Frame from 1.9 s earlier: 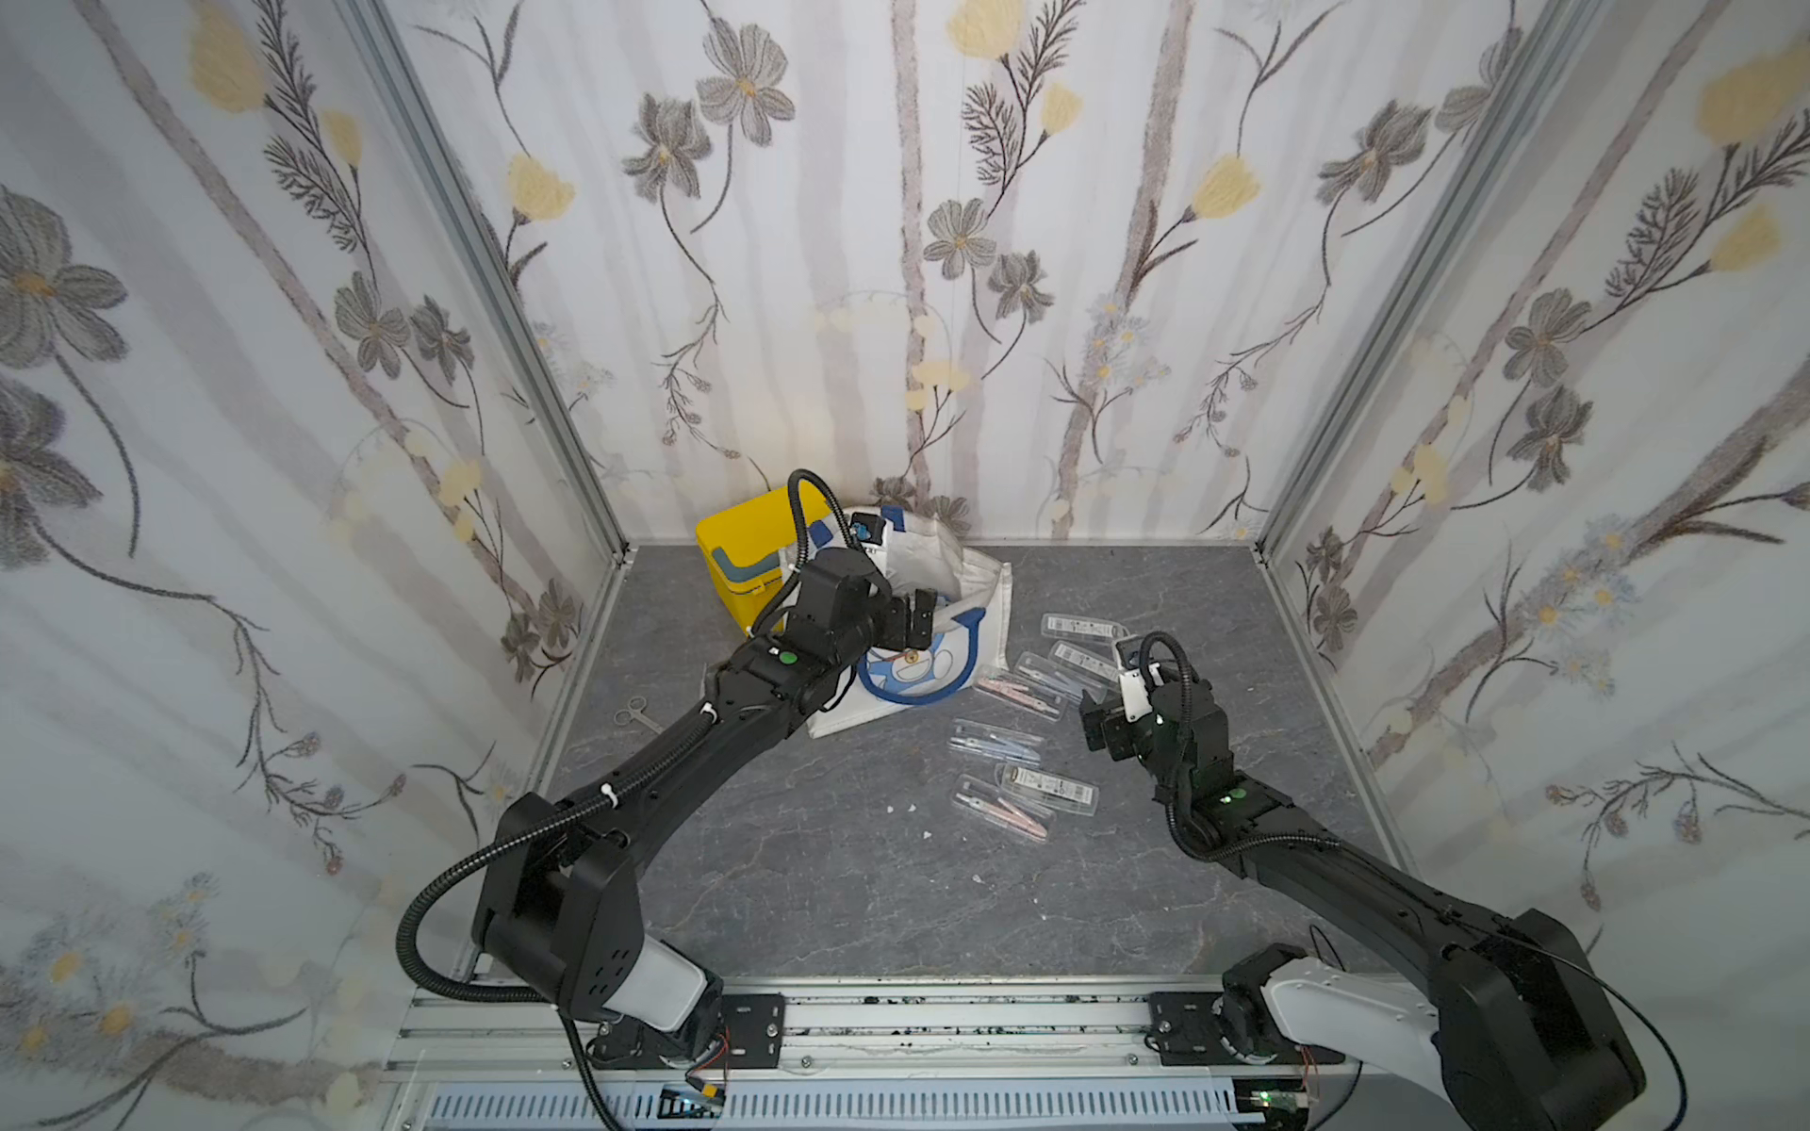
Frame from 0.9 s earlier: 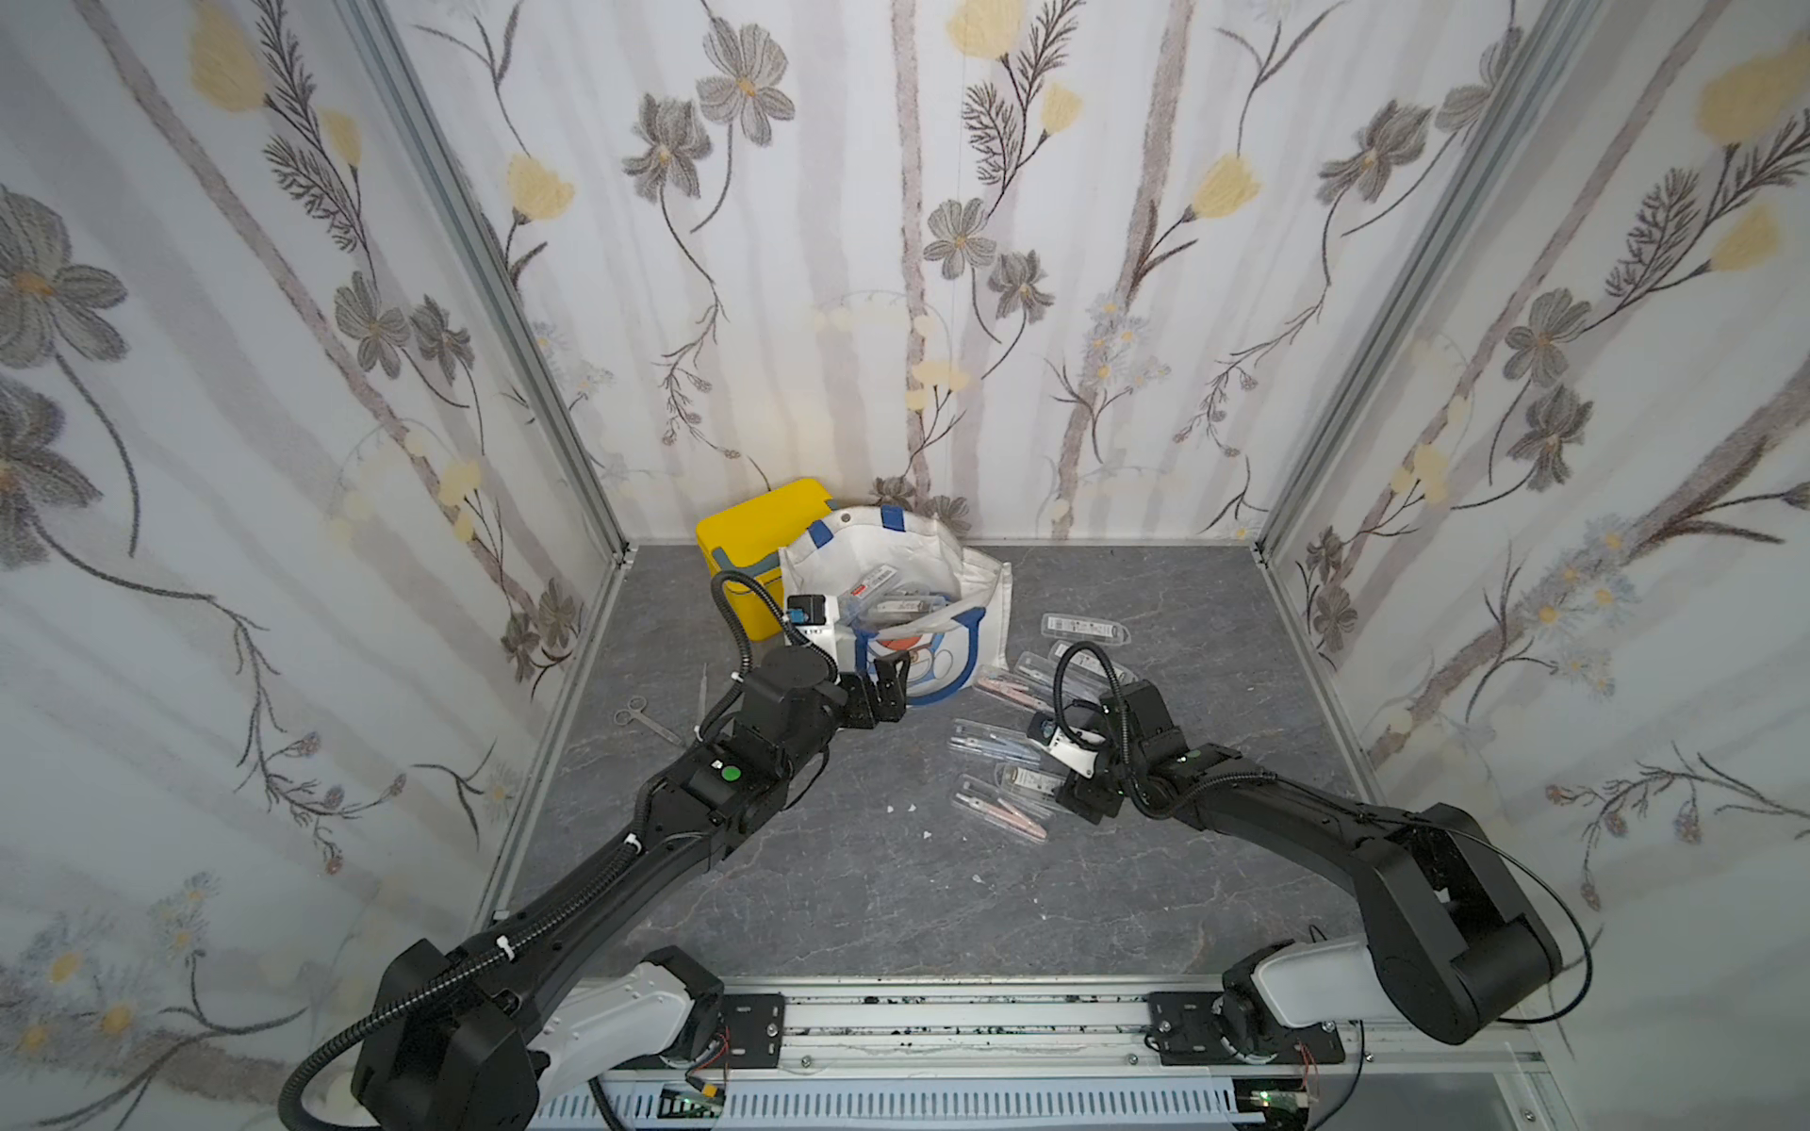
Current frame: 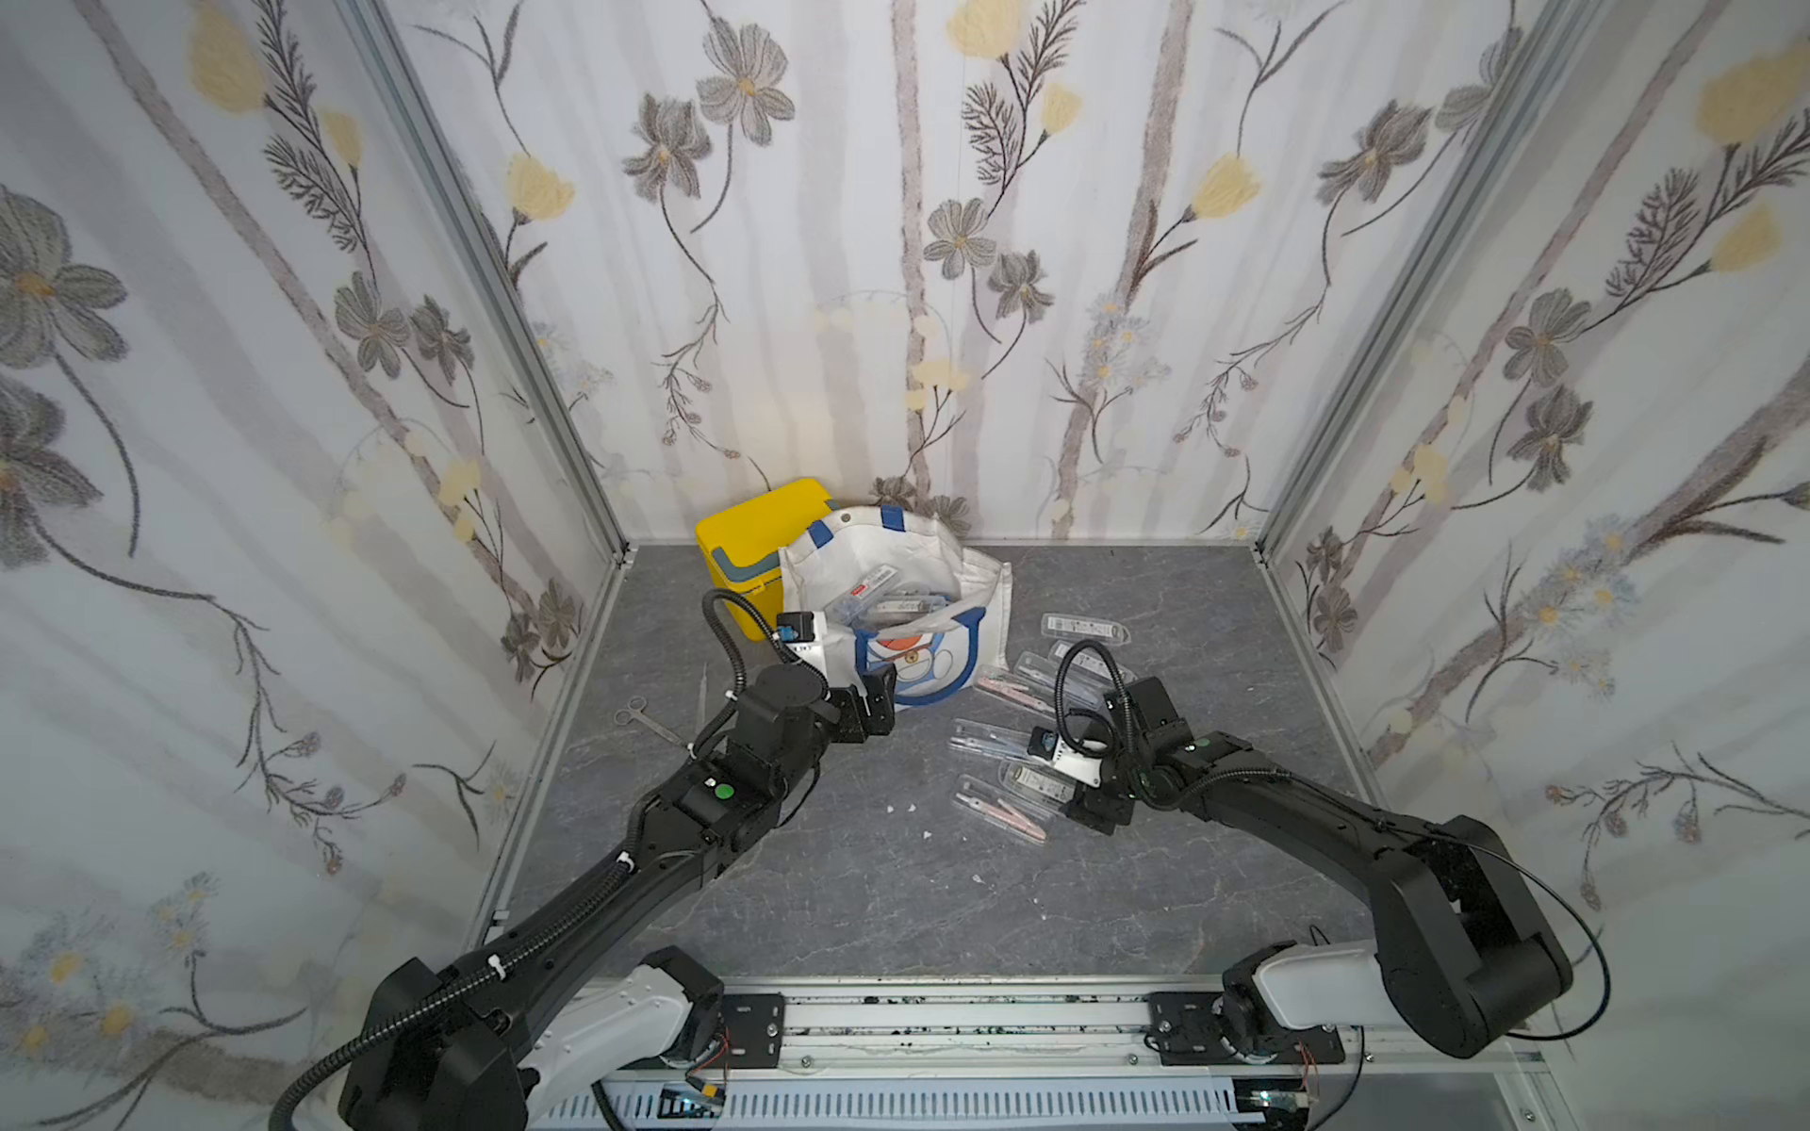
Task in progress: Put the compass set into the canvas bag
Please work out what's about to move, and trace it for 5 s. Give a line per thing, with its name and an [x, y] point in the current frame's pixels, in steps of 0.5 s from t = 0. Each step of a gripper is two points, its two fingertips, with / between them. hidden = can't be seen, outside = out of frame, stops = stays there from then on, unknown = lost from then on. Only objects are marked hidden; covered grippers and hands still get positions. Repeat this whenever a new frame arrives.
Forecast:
clear case with grey compass set: [1049, 789] [1046, 786] [1041, 764] [1035, 743] [1029, 721] [976, 636] [929, 572] [909, 593] stops
left gripper: [894, 667]/[888, 729] [894, 670]/[888, 732] [881, 672]/[880, 735] [869, 674]/[871, 738] [857, 676]/[863, 741] [849, 676]/[856, 742] [842, 676]/[850, 744] [837, 678]/[846, 746] [834, 678]/[843, 746] [839, 679]/[846, 749] [852, 688]/[855, 754]
right gripper: [1097, 828]/[1063, 806] [1097, 837]/[1063, 814] [1094, 813]/[1062, 790] [1092, 790]/[1060, 765] [1089, 766]/[1058, 741] [1028, 685]/[996, 661] [974, 623]/[943, 600] [952, 640]/[923, 619] [943, 651]/[911, 632] [961, 651]/[922, 624] [986, 644]/[952, 601]

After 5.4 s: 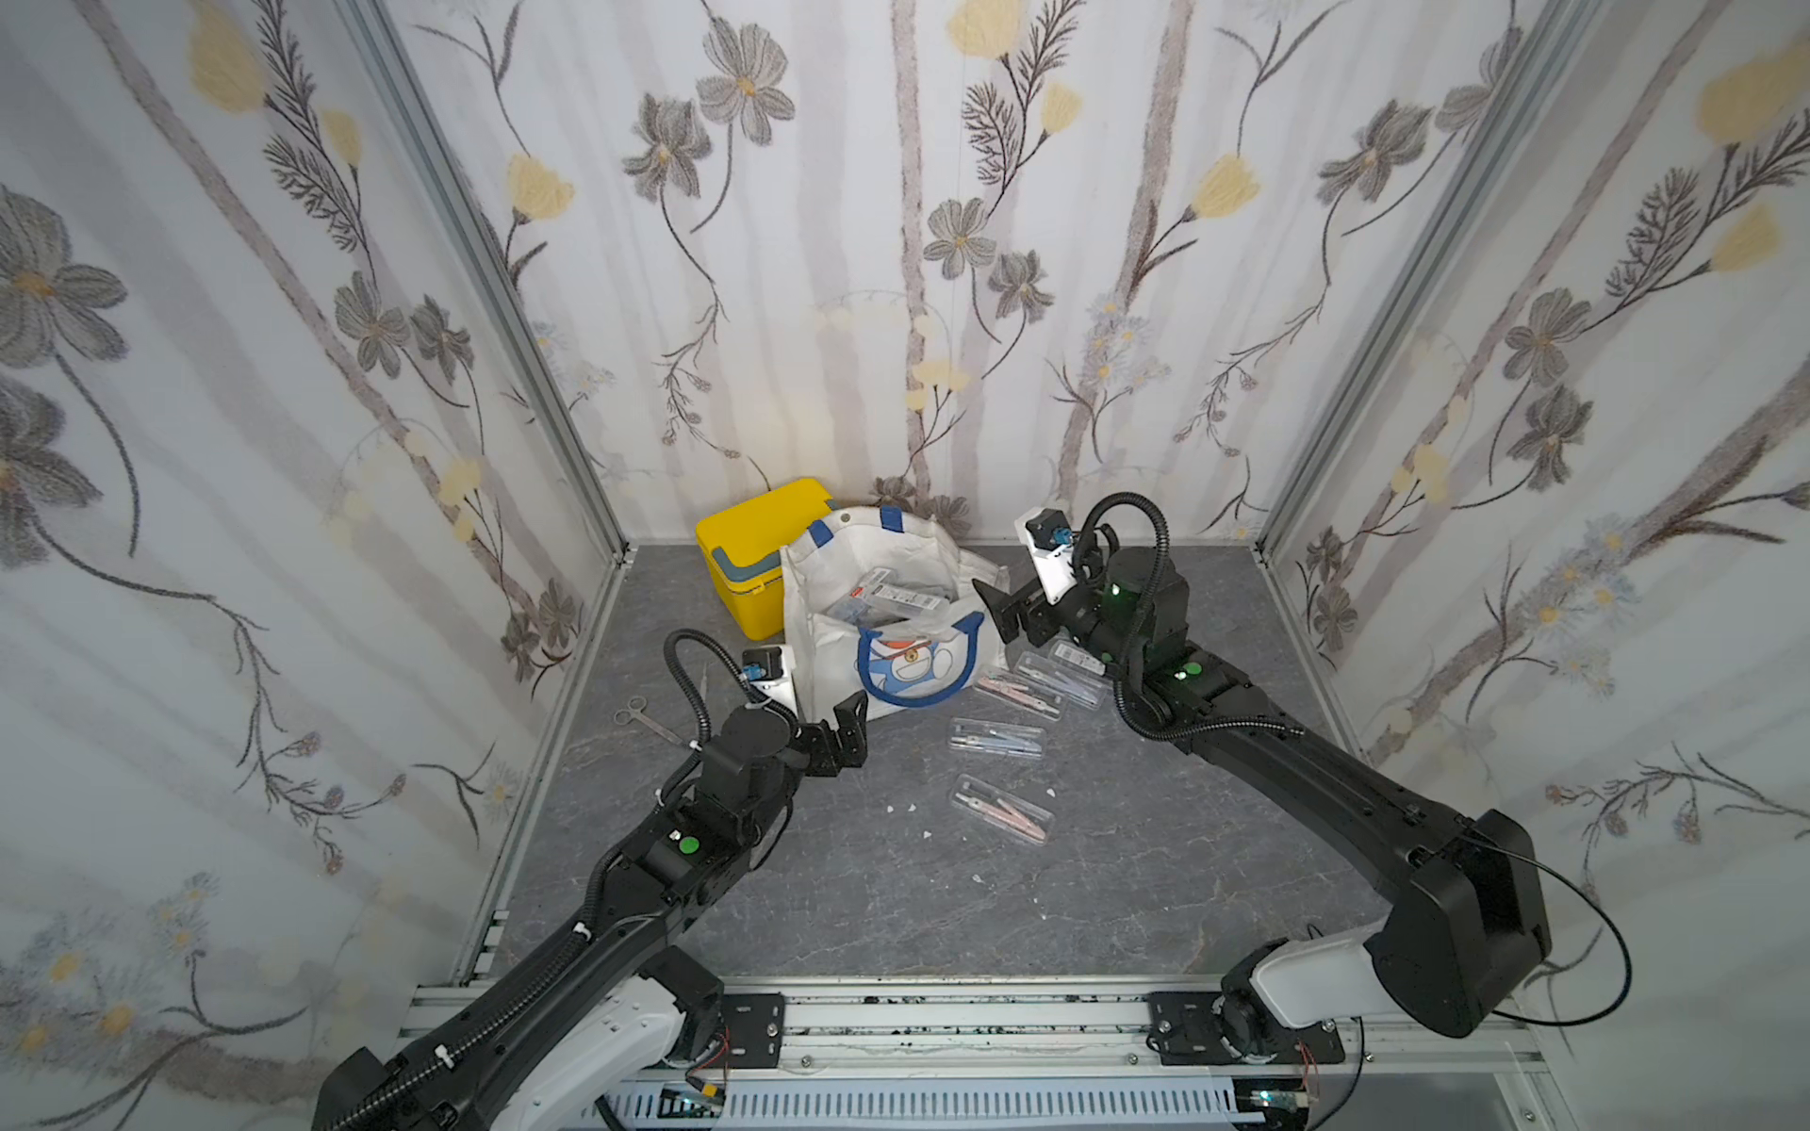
left gripper: [863, 696]/[863, 758] [925, 713]/[911, 775] [1001, 738]/[970, 795] [1019, 774]/[980, 818] [1022, 805]/[977, 830] [1025, 805]/[979, 827] [1015, 814]/[967, 831] stops
right gripper: [1007, 639]/[976, 582] [1041, 693]/[1018, 639] [1077, 707]/[1063, 656] [1096, 716]/[1087, 667] [1101, 731]/[1093, 681] [1107, 739]/[1101, 691] [1112, 744]/[1106, 696] [1113, 744]/[1108, 696] stops

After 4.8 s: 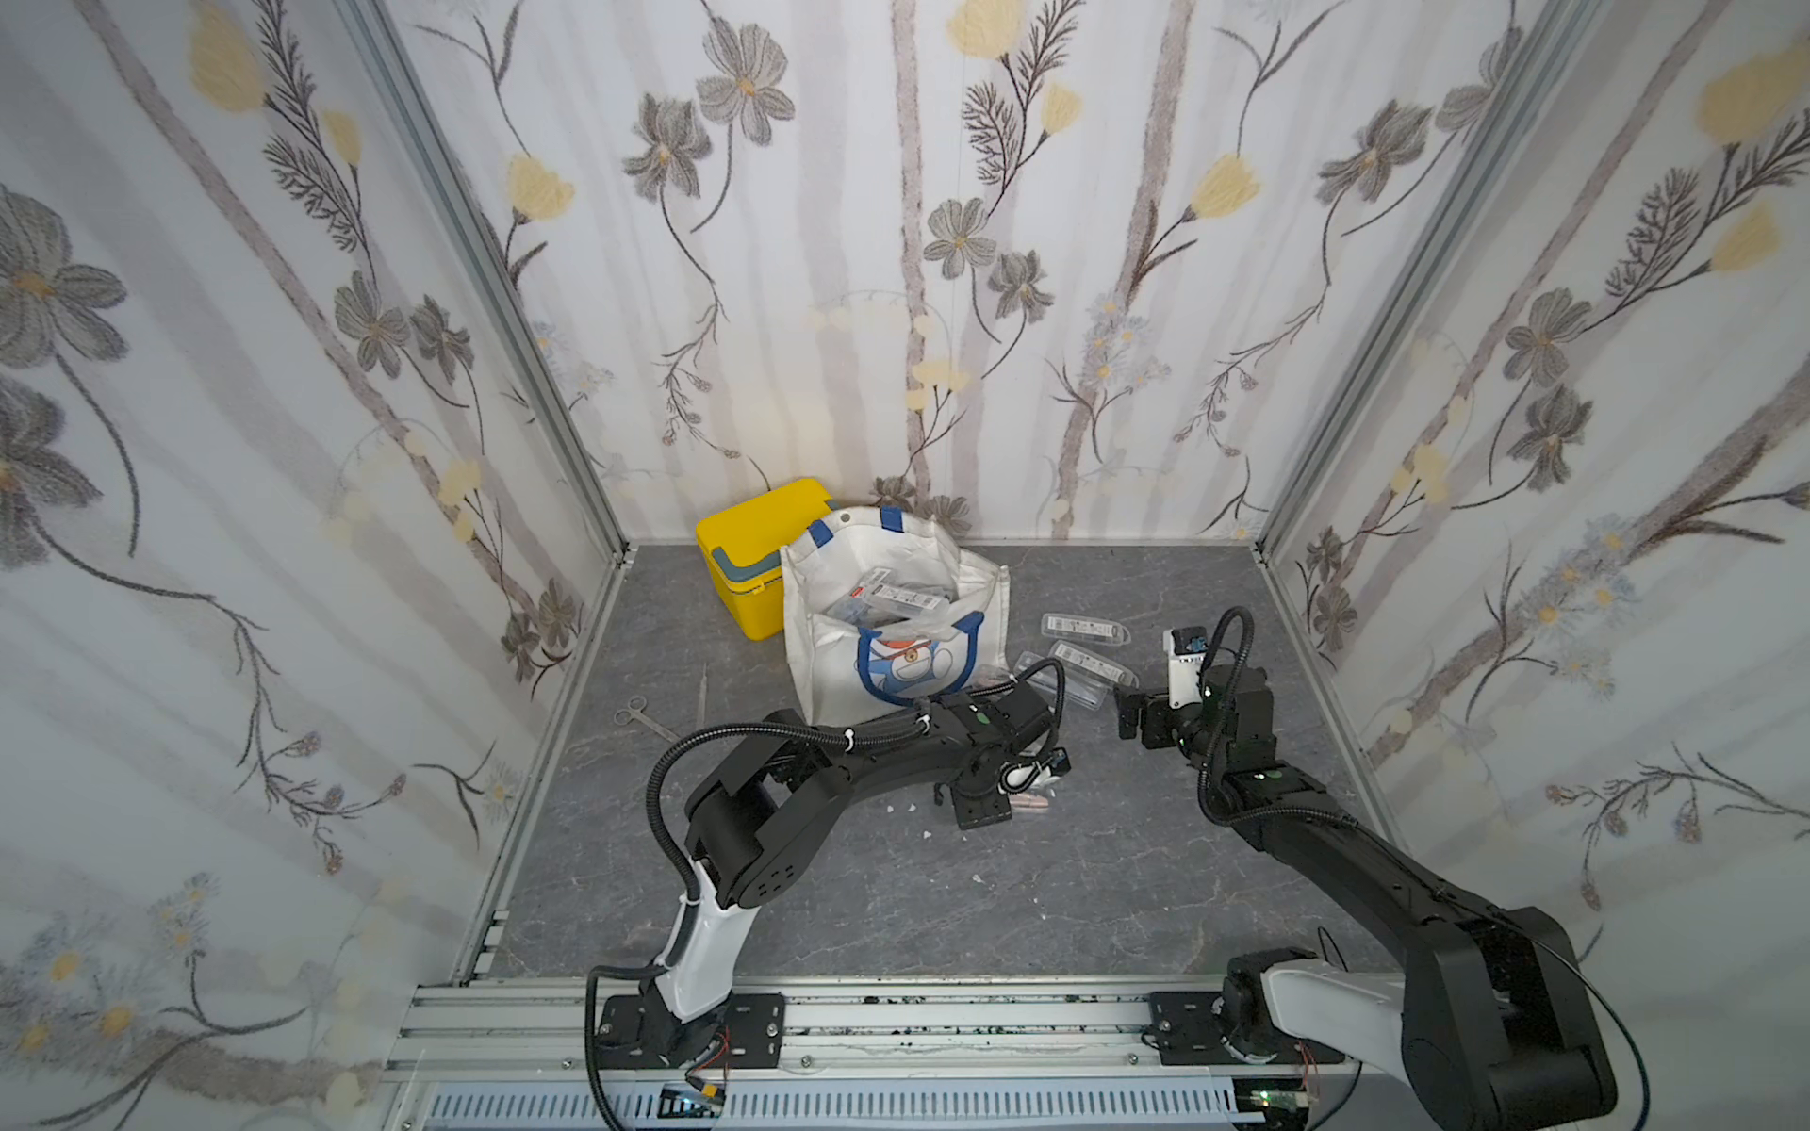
clear case with pink compass: [1001, 795] [1004, 788] [1004, 786] [1009, 771] [1015, 737] [1005, 646] [961, 578] [913, 577] [907, 597] stops
left gripper: [1010, 814]/[961, 828] [1009, 803]/[964, 820] [1007, 803]/[961, 820] [1010, 788]/[964, 806] [1011, 756]/[966, 777] [991, 673]/[951, 699] [946, 608]/[914, 635] [906, 596]/[880, 621] [904, 606]/[871, 632] [910, 605]/[868, 634] [920, 593]/[883, 635]

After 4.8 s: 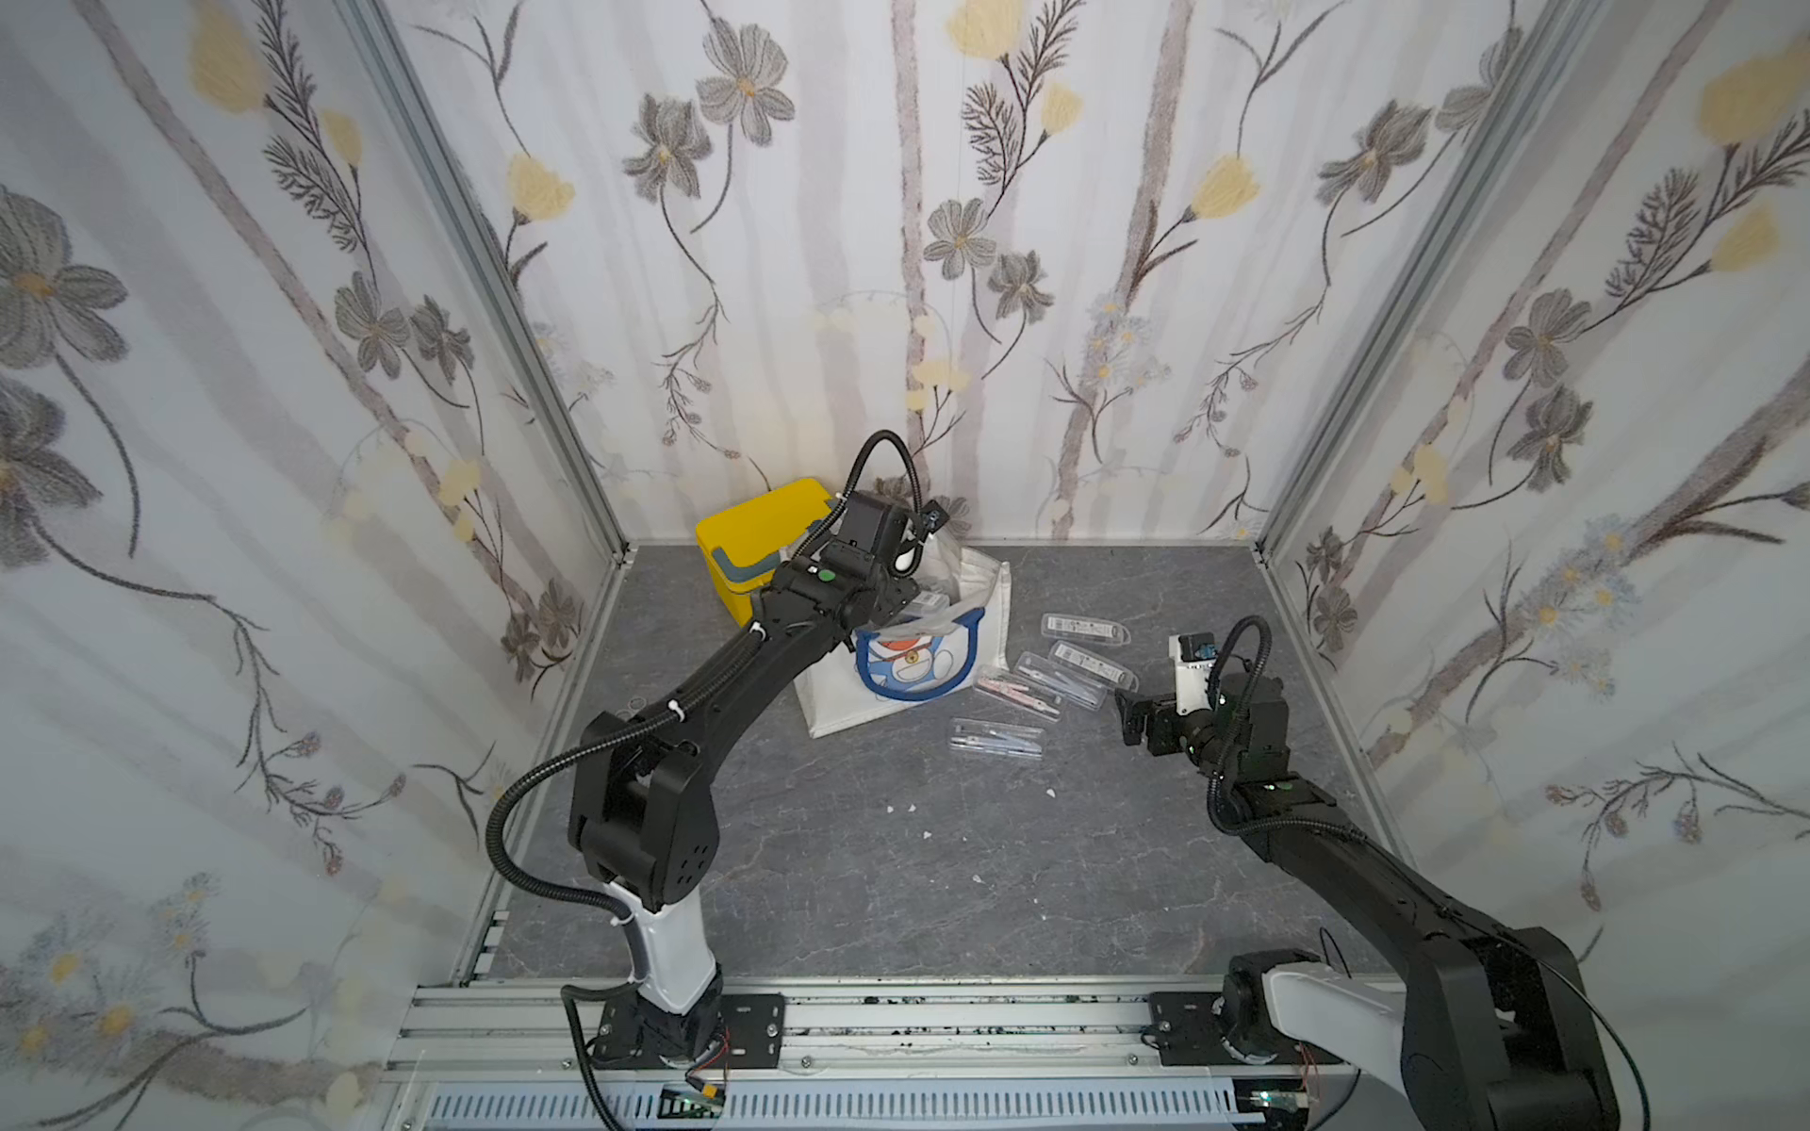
clear case with blue compass: [995, 741] [995, 741] [995, 741] [995, 741] [995, 741] [995, 746] [995, 755] [987, 744] [947, 673] [920, 625] [908, 611]
left gripper: [922, 591]/[879, 625] [916, 597]/[891, 656] [879, 636]/[871, 701] [856, 660]/[857, 727] [849, 667]/[851, 735] [844, 667]/[849, 738] [840, 667]/[843, 741] [837, 670]/[840, 744] stops
right gripper: [1126, 744]/[1117, 696] [1089, 758]/[1063, 707] [1032, 763]/[990, 732] [1028, 773]/[987, 754] [1027, 772]/[984, 761] [1027, 770]/[987, 763] [1029, 778]/[993, 772] [1021, 766]/[984, 758] [1004, 707]/[961, 690] [974, 663]/[933, 643] [958, 647]/[917, 627]

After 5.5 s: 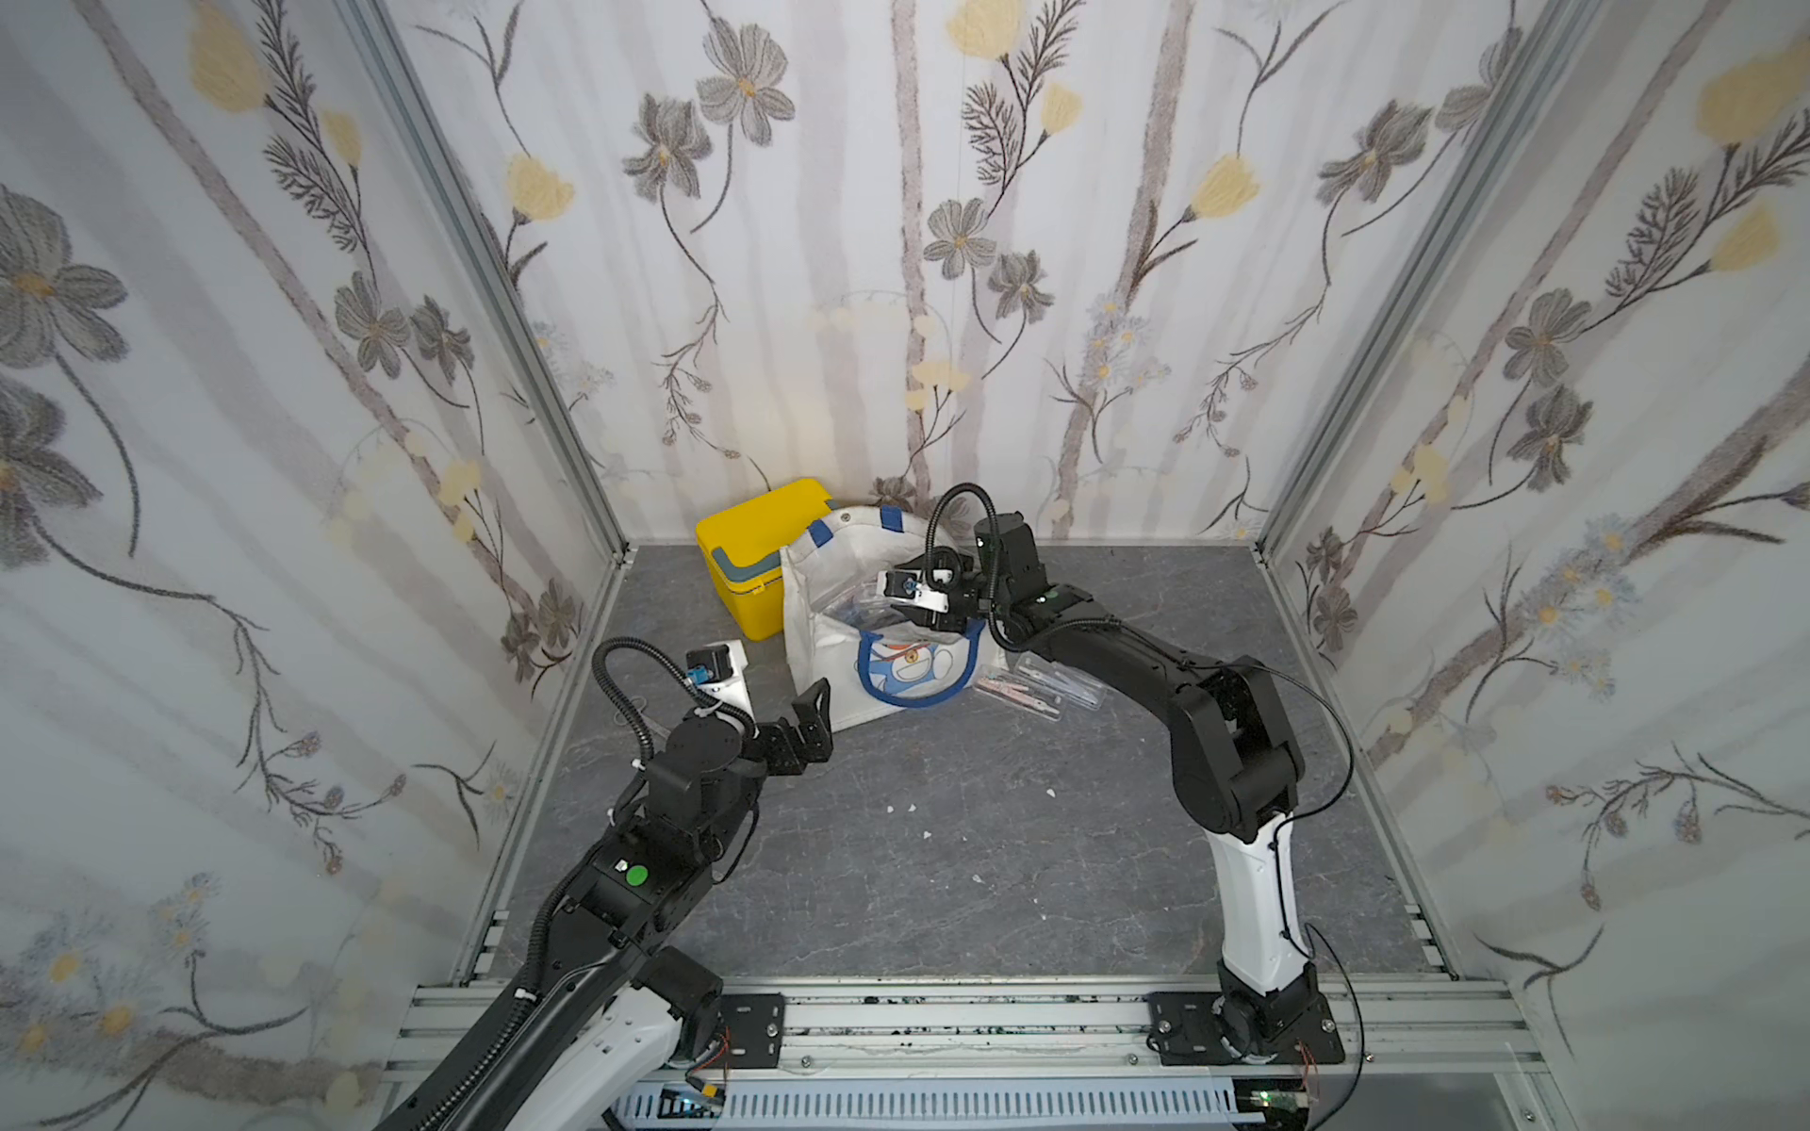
left gripper: [826, 681]/[829, 755] [826, 680]/[829, 755] [827, 676]/[830, 752] [845, 674]/[839, 750] [882, 681]/[865, 755] stops
right gripper: [942, 631]/[902, 611] [942, 602]/[905, 571] [956, 565]/[926, 522] [1053, 581]/[1043, 532] [1058, 659]/[1041, 619] [1021, 710]/[998, 676] [1015, 727]/[990, 698] [1018, 738]/[992, 710] [1023, 747]/[994, 722] [1028, 745]/[994, 721] [1038, 721]/[1001, 693]

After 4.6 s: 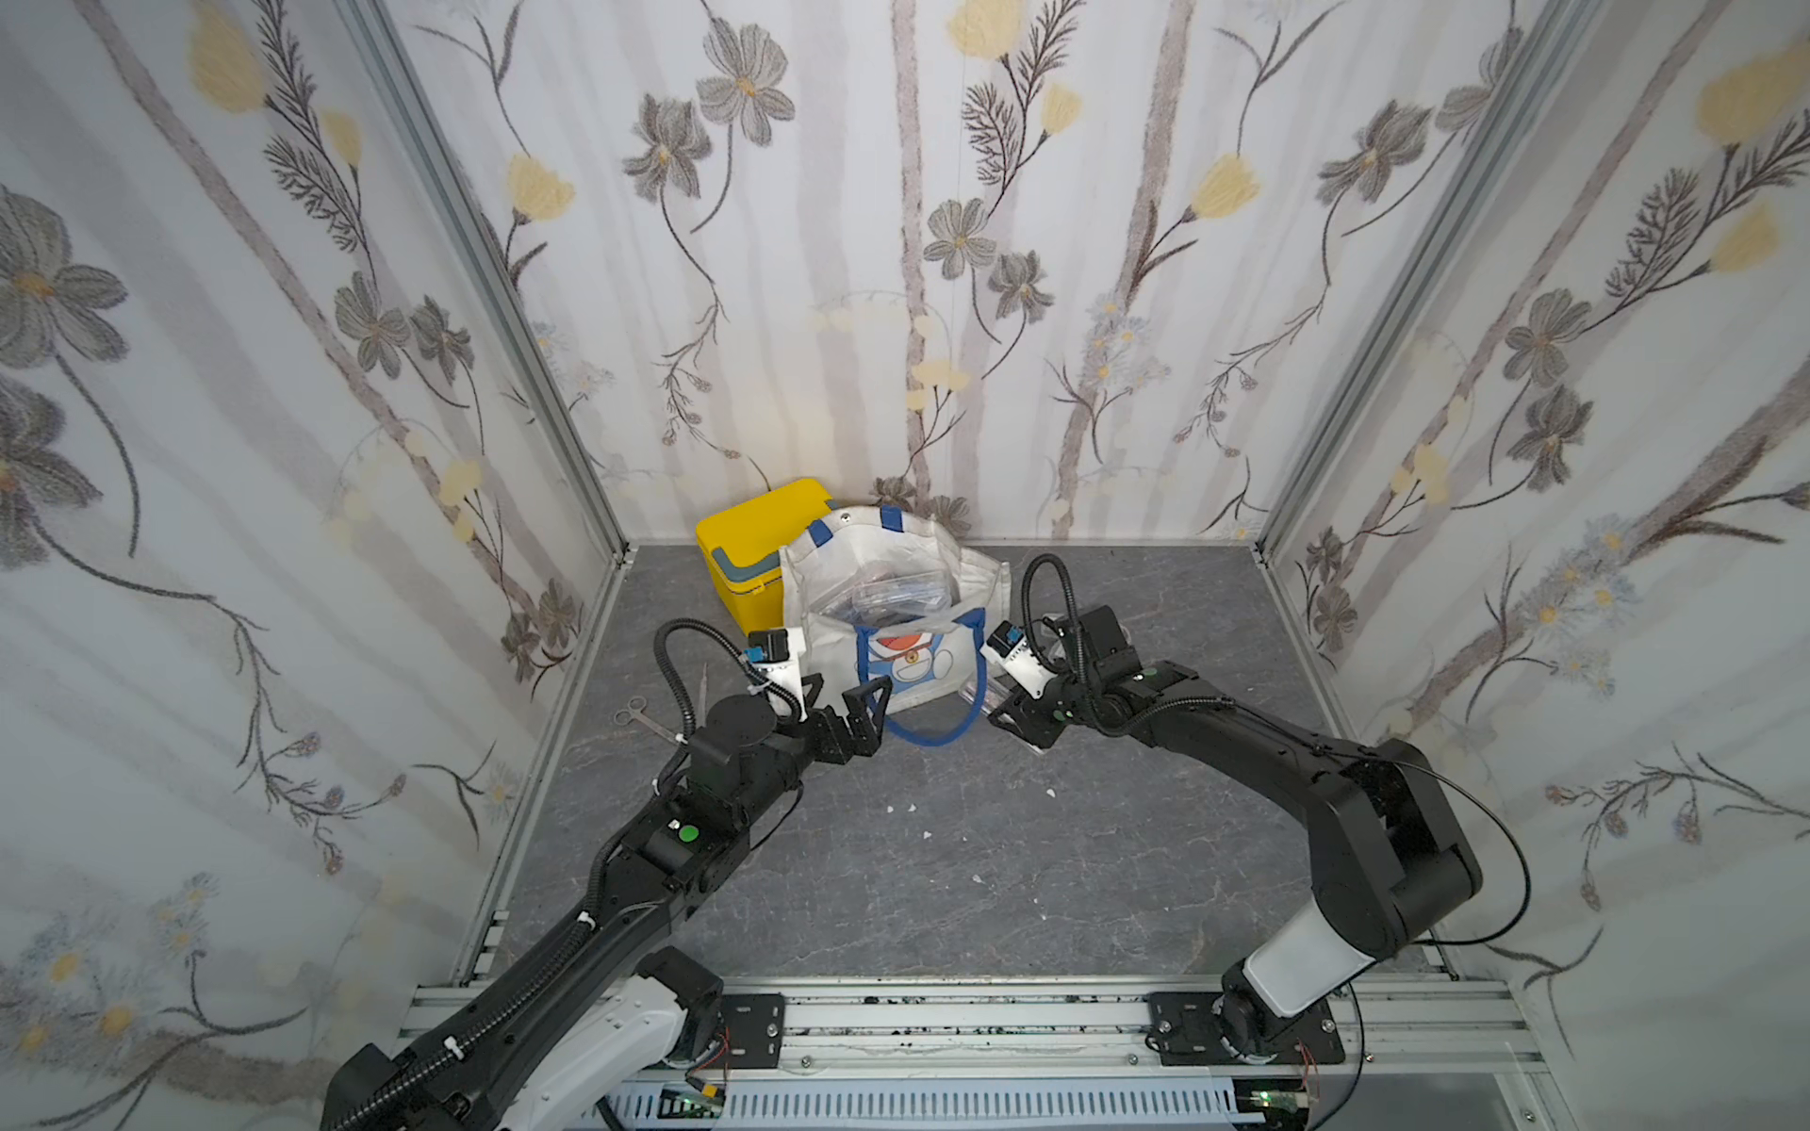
clear case with pink compass: [1018, 710] [1032, 690] [1042, 701] [1029, 638] [946, 572] [900, 572] [896, 595] stops
left gripper: [891, 679]/[871, 752] [889, 679]/[872, 752] [891, 678]/[875, 751] [894, 676]/[879, 746] [893, 677]/[877, 748] [891, 677]/[875, 748] [902, 680]/[888, 748] [930, 690]/[914, 752] [971, 707]/[953, 763] [1029, 729]/[1004, 780] [1038, 732]/[1013, 780]
right gripper: [1029, 741]/[993, 715] [1043, 728]/[1007, 700] [1064, 745]/[1029, 716] [1051, 688]/[1015, 654] [980, 619]/[943, 588] [936, 614]/[899, 586] [947, 621]/[914, 591] [990, 597]/[965, 556] [1046, 597]/[1029, 551] [1089, 631]/[1083, 591] [1072, 619]/[1072, 580]

